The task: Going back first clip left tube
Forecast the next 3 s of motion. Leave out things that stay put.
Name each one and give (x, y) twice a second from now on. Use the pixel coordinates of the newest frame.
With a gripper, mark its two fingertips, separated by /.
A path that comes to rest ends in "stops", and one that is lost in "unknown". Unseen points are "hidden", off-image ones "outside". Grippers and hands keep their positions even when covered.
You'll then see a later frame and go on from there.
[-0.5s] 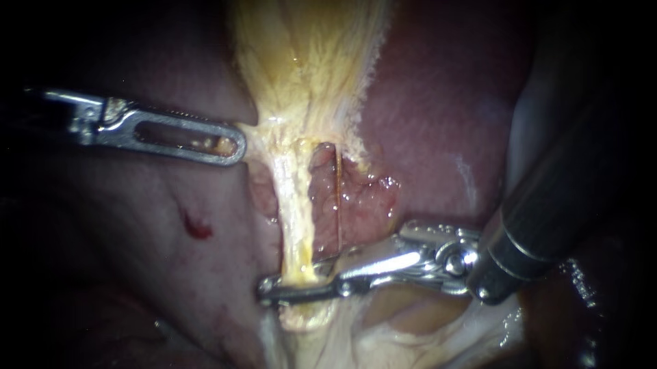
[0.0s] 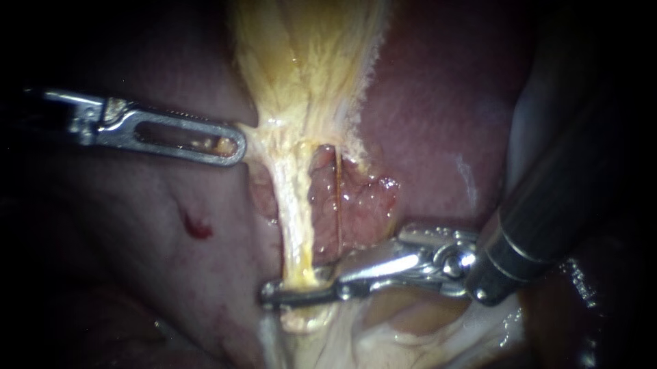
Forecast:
white surgical clip: (297, 291) (296, 279) (296, 266) (296, 265) (297, 264) (300, 265) (303, 265)
pale yellow duct: (295, 220) (295, 215) (296, 210) (296, 210) (296, 209) (305, 210) (310, 211)
left gripper: (245, 146)/(242, 150) (245, 145)/(242, 149) (245, 145)/(242, 149) (245, 145)/(242, 149) (244, 145)/(241, 149) (267, 153)/(264, 157) (286, 160)/(283, 164)
right gripper: (263, 302)/(265, 288) (272, 290)/(280, 256) (281, 277)/(295, 224) (330, 258)/(335, 201) (379, 239)/(375, 177) (390, 235)/(384, 174) (391, 237)/(385, 175)

